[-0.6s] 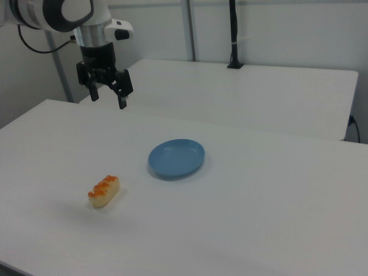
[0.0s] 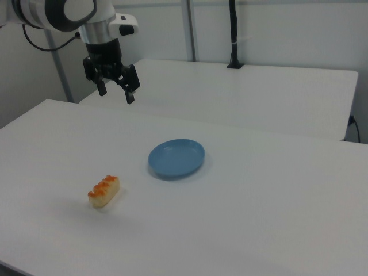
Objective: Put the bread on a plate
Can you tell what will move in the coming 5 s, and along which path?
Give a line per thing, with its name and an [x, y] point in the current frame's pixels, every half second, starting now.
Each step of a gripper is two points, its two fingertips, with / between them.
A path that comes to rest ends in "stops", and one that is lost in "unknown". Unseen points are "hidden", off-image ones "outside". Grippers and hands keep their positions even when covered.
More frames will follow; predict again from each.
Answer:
bread with orange topping: [104, 191] [104, 191] [104, 191] [104, 191] [104, 191] [104, 191] [104, 191] [104, 191] [105, 190] [107, 189] [111, 186]
gripper: [131, 102]/[106, 96] [130, 102]/[105, 96] [127, 105]/[102, 99] [125, 108]/[100, 102] [125, 112]/[100, 106] [125, 117]/[99, 113] [121, 147]/[95, 145] [112, 169]/[88, 167] [118, 185]/[96, 183] [115, 194]/[99, 193] [117, 188]/[107, 187]

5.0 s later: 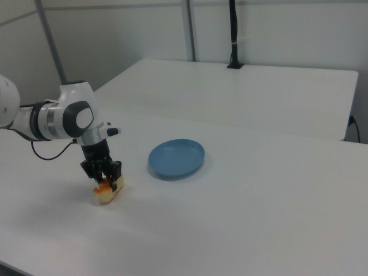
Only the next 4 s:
bread with orange topping: [109, 187] [132, 175] [155, 163] [174, 153] stops
gripper: [116, 190]/[106, 189] [144, 158]/[134, 156] [179, 154]/[170, 152] [180, 156]/[170, 153] [184, 153]/[166, 148] [161, 126]/[142, 120] [128, 108]/[105, 105] [142, 101]/[117, 92] [134, 102]/[106, 98]

